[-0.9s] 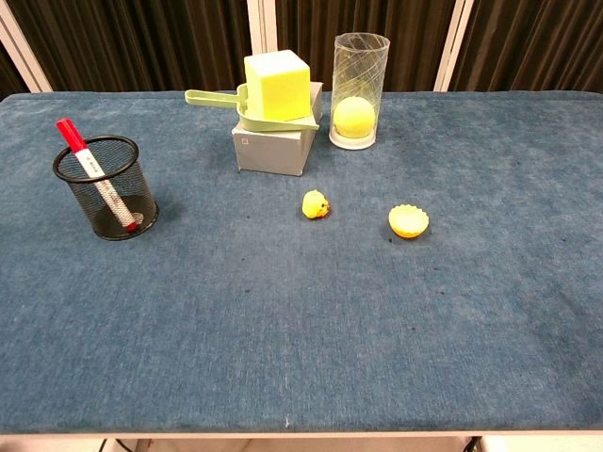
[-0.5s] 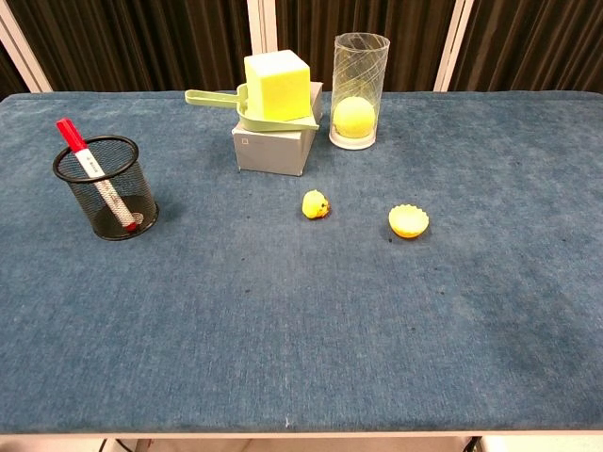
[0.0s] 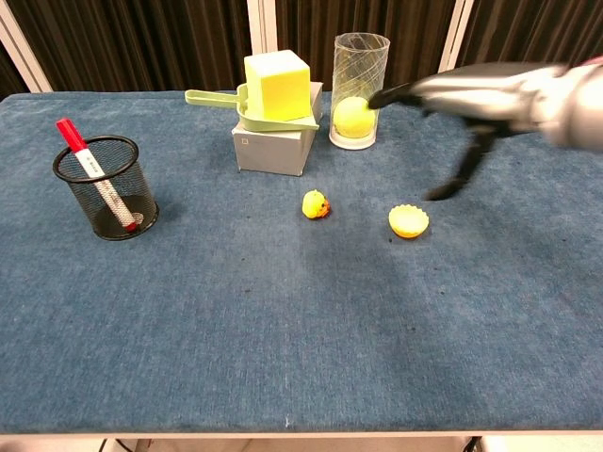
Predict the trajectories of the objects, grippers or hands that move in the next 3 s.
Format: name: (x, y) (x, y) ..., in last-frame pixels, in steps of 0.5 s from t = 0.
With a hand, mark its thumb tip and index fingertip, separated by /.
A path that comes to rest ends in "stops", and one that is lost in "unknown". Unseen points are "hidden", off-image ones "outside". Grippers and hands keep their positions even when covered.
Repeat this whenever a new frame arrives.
small yellow rubber duck: (316, 204) (316, 204) (316, 204) (316, 208) (318, 196) (402, 194) (413, 208)
five-fingered robot hand: (428, 196)/(371, 104) (323, 221)/(286, 177) (324, 219)/(305, 195) (324, 219)/(309, 198) (325, 207)/(311, 184) (412, 207)/(395, 184) (424, 215)/(403, 193)

